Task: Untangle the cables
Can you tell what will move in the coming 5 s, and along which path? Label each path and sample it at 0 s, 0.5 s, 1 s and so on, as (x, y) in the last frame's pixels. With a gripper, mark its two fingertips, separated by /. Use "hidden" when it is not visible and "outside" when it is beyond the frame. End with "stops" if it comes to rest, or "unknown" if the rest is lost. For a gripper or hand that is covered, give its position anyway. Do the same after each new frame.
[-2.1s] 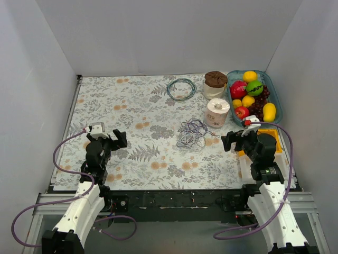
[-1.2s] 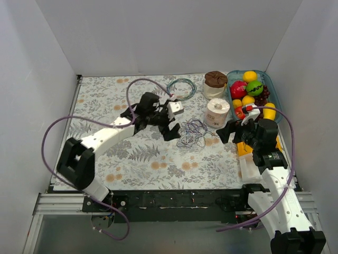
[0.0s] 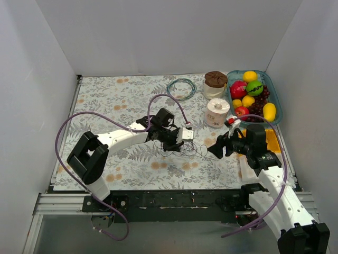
thin black cable: (186, 149) (183, 151) (182, 151) (187, 144) (205, 115) (226, 98) (252, 106) (262, 125) (258, 139) (256, 142) (256, 143)
thin purple cable: (178, 147) (175, 149) stops
thin white cable: (177, 148) (174, 150) stops
robot's left gripper: (180, 150)/(180, 151) (178, 153)/(178, 154) (177, 153)/(177, 154) (177, 153)/(177, 155) (175, 156)/(175, 157) (175, 150)/(174, 161) (175, 135)/(177, 154) (156, 140)/(163, 157) stops
robot's right gripper: (207, 148)/(216, 141) (197, 150)/(202, 142) (199, 155)/(208, 151) (204, 145)/(204, 145) (222, 89)/(222, 89) (242, 71)/(242, 71) (257, 89)/(257, 89) (278, 106)/(278, 106) (275, 123)/(275, 123) (267, 134)/(267, 134) (257, 137)/(264, 139)

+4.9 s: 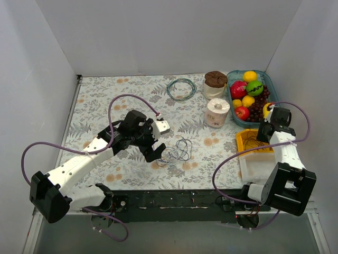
thin purple cable: (174, 151) (174, 151) (174, 151) (174, 151) (174, 151) (174, 151) (176, 146) (177, 131) (175, 113) (170, 111) (172, 103)
thin dark blue cable: (177, 151) (177, 151) (177, 151) (177, 151) (177, 151) (177, 151) (177, 150) (176, 142) (176, 130) (172, 142) (164, 153)
thin white cable: (173, 152) (173, 152) (173, 152) (173, 152) (173, 152) (173, 152) (173, 151) (175, 145) (176, 136) (170, 146) (163, 157)
robot's left gripper: (153, 140)/(161, 157) (153, 140)/(161, 157) (152, 143)/(161, 158) (154, 144)/(159, 162) (156, 142)/(160, 161) (156, 141)/(161, 160) (157, 142)/(161, 161) (161, 138)/(164, 157) (169, 112)/(177, 133) (173, 131)/(174, 137) (166, 145)/(168, 153)
robot's right gripper: (258, 138)/(261, 139) (259, 125)/(278, 129) (205, 133)/(221, 128) (191, 151)/(202, 150) (188, 153)/(196, 153) (187, 151)/(190, 151) (192, 148)/(192, 148) (187, 106)/(187, 106) (177, 89)/(177, 89) (172, 78)/(172, 78) (186, 62)/(186, 62)

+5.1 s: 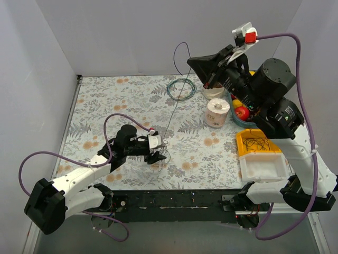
thin purple cable: (173, 102) (176, 96) (177, 100) (170, 116) (170, 122) (168, 129) (159, 127) (164, 120) (159, 114) (160, 97) (148, 73)
thin dark blue cable: (162, 155) (161, 158) (162, 158) (165, 158) (165, 157) (165, 153) (170, 150) (170, 147) (170, 143) (170, 142) (172, 145)
thin white cable: (161, 159) (160, 162) (161, 163) (167, 164) (167, 162) (167, 158) (171, 153) (169, 150) stops
robot's left gripper: (165, 147)/(167, 157) (159, 156)/(159, 167) (159, 148)/(161, 166) (169, 127)/(173, 147) (175, 134)/(175, 135) (172, 117)/(172, 118) (172, 108)/(173, 109) (173, 105)/(173, 106) (169, 92)/(170, 93) (155, 59)/(156, 60) (143, 32)/(145, 33)
robot's right gripper: (189, 59)/(189, 59) (195, 46)/(195, 46) (192, 56)/(192, 56) (176, 73)/(176, 73) (175, 73)/(175, 73) (179, 101)/(190, 95) (176, 142)/(183, 129) (168, 140)/(175, 130) (171, 143)/(171, 143) (174, 148)/(174, 148) (177, 153)/(177, 153)

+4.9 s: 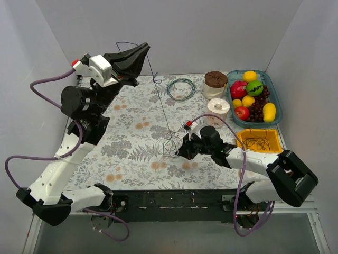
thin purple cable: (154, 85) (142, 63) (156, 91) (162, 102) (162, 107) (162, 108) (185, 111) (224, 113) (254, 112) (274, 109) (284, 111)
thin dark blue cable: (171, 144) (174, 148) (176, 151) stops
thin white cable: (167, 147) (170, 150) stops
robot's left gripper: (146, 43)/(148, 44) (133, 22)/(134, 24) (156, 54)/(157, 56) (168, 81)/(169, 82) (171, 88)/(172, 89) (171, 89)/(171, 90) (161, 102)/(172, 118) (157, 121)/(167, 140) (154, 123)/(164, 142) stops
robot's right gripper: (176, 152)/(176, 152) (180, 159)/(180, 159) (175, 146)/(184, 136) (176, 125)/(184, 110) (164, 114)/(174, 98) (164, 104)/(164, 103) (194, 95)/(194, 95) (245, 93)/(245, 93) (293, 96)/(293, 96) (308, 95)/(308, 95) (326, 95)/(326, 95)

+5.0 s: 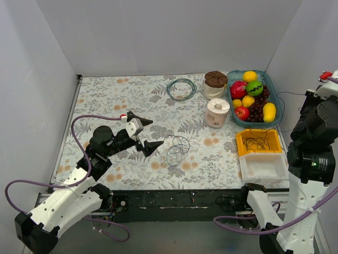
thin purple cable: (284, 111) (269, 127) (264, 131) (259, 136) (258, 140) stops
robot's left gripper: (153, 121)/(164, 141) (153, 121)/(164, 141) (153, 122)/(164, 141) (152, 121)/(164, 141) (152, 121)/(163, 141) (152, 121)/(163, 141) (157, 134)/(166, 149) (164, 145)/(169, 148) (166, 147)/(170, 150) (168, 149)/(170, 151) (170, 149)/(171, 150)
robot's right gripper: (326, 95)/(326, 95) (304, 109)/(304, 109) (285, 122)/(285, 122) (271, 128)/(271, 128) (264, 138)/(264, 138) (261, 130)/(273, 133) (266, 116)/(287, 121) (205, 133)/(216, 127) (194, 138)/(204, 133) (194, 139)/(203, 134) (193, 141)/(203, 135)

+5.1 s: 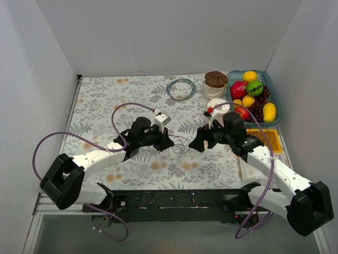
thin dark blue cable: (178, 144) (180, 142) (180, 151) (179, 145) (180, 138) (180, 131) (182, 126) (198, 110) (218, 93) (237, 103) (260, 129)
thin white cable: (175, 148) (176, 145) (176, 151) (177, 149) (178, 147) (178, 145) (174, 150) (174, 154) (173, 157) stops
robot's left gripper: (174, 144)/(174, 144) (176, 128)/(177, 129) (176, 124)/(176, 125) (176, 123)/(176, 124) (167, 111)/(176, 132) (172, 122)/(178, 138) (170, 143)/(170, 144) (163, 151)/(165, 156) (163, 150)/(165, 157) (162, 150)/(164, 157) (157, 152)/(160, 161)
robot's right gripper: (189, 145)/(198, 138) (178, 139)/(186, 127) (177, 126)/(186, 108) (175, 123)/(175, 123) (180, 102)/(180, 102) (173, 91)/(173, 91) (182, 82)/(182, 82) (211, 54)/(211, 54) (224, 49)/(224, 49) (275, 69)/(275, 69) (289, 97)/(289, 97)

